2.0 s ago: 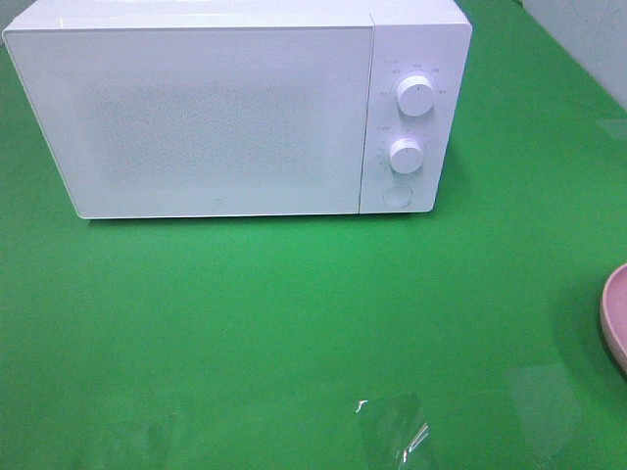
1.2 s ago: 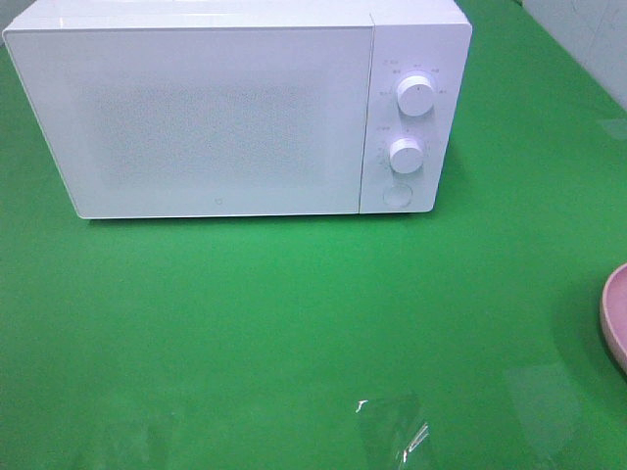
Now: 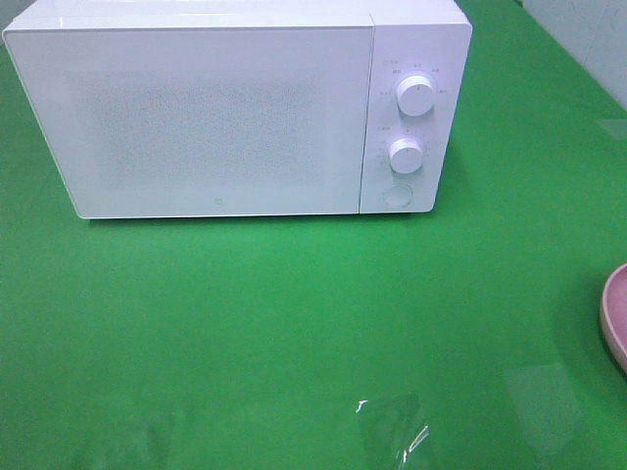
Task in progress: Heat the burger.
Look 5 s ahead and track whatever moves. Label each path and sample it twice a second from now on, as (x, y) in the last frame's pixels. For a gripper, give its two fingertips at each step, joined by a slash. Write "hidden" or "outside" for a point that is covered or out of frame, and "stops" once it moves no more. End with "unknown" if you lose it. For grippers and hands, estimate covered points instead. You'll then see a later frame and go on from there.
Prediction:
right gripper: outside outside outside outside (395, 162)/(404, 162) (406, 166)/(412, 168) (420, 193)/(420, 201) (411, 219)/(411, 227) (401, 209)/(401, 217) (392, 199)/(392, 206) (393, 190)/(393, 198)

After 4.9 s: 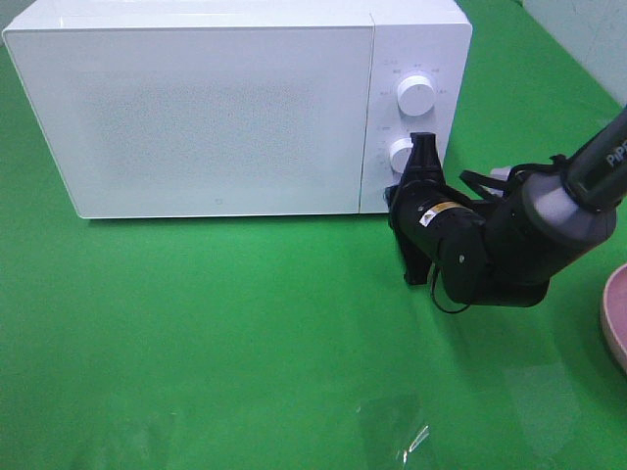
white microwave door: (201, 121) (201, 121) (194, 137) (145, 190) (114, 211) stops
right gripper: (393, 190)/(393, 198) (395, 189)/(395, 197) (395, 189)/(395, 197) (395, 189)/(395, 197) (395, 189)/(395, 197) (390, 207)/(391, 214) (447, 248)/(462, 247) (505, 290)/(534, 279) outside (578, 341)/(625, 318) (560, 357)/(623, 331)

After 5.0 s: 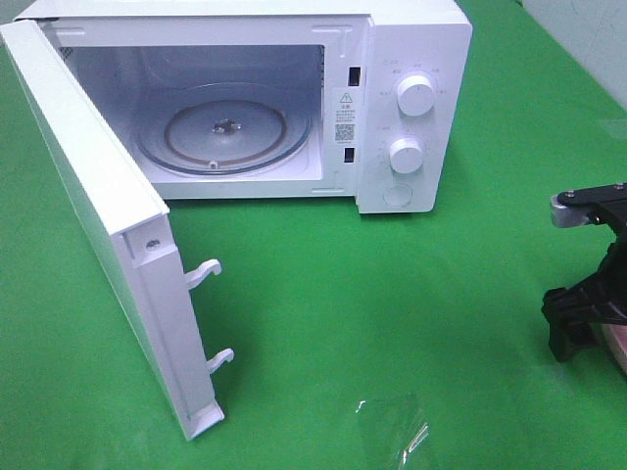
pink plate: (619, 318) (619, 318) (619, 318) hidden hidden hidden (619, 292) (592, 276) (528, 260) (450, 255) (404, 255)
burger with lettuce: hidden hidden hidden hidden hidden hidden (623, 237) (596, 231) (515, 211) (418, 214) (361, 224)
right gripper: (560, 357)/(623, 331) (575, 359)/(624, 332) (584, 359)/(625, 333) outside outside outside (623, 377)/(625, 348) (614, 357)/(617, 328) (577, 332)/(579, 307) (518, 329)/(520, 308) (484, 326)/(486, 307)

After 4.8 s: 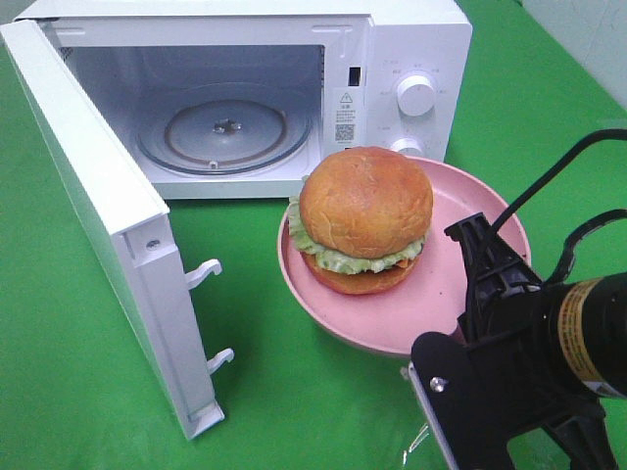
pink plate: (403, 255) (405, 256) (400, 254) (383, 246) (338, 235) (278, 219) (251, 206) (235, 186) (225, 164) (236, 147) (239, 134)
burger with lettuce: (361, 219) (361, 230) (355, 233) (341, 226) (294, 216) (231, 203) (204, 190) (193, 166) (188, 142) (204, 125) (208, 109)
right gripper: (480, 331)/(482, 311) (489, 318)/(493, 300) (488, 308)/(493, 291) (472, 304)/(477, 286) (418, 282)/(423, 265) (350, 257)/(353, 241) (314, 238)/(318, 223) (290, 217)/(293, 203) (272, 195)/(275, 182) (275, 175)/(276, 161) (274, 163)/(276, 148)

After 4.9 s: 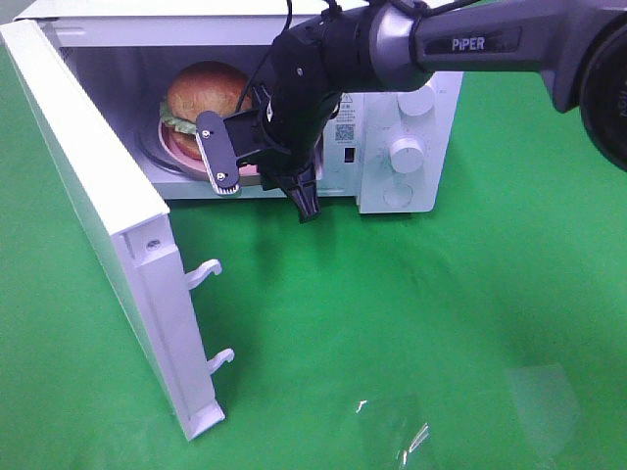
right gripper: (275, 163)/(277, 149) (271, 163)/(272, 147) (266, 166)/(267, 140) (262, 180)/(262, 120) (273, 189)/(272, 111) (303, 198)/(302, 121) (357, 224)/(358, 142) (456, 223)/(490, 147) (573, 245)/(607, 186) outside outside

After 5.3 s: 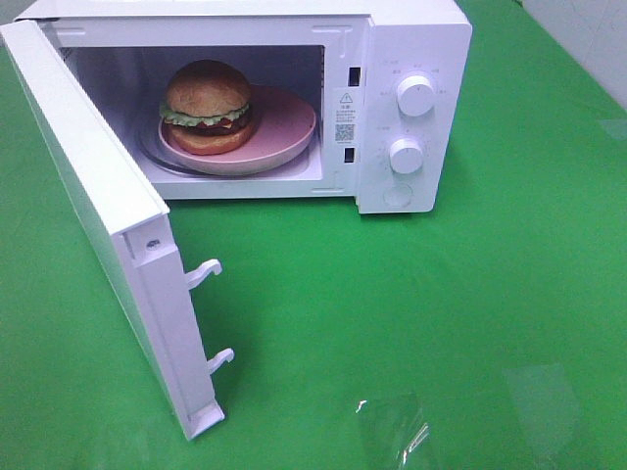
white microwave door: (114, 211) (114, 211) (114, 211) (114, 211) (114, 211) (114, 211) (114, 211) (114, 211) (114, 211) (114, 211) (161, 178)
left gripper: outside outside outside outside outside outside outside outside outside (19, 163)/(23, 219) (102, 143)/(112, 191)

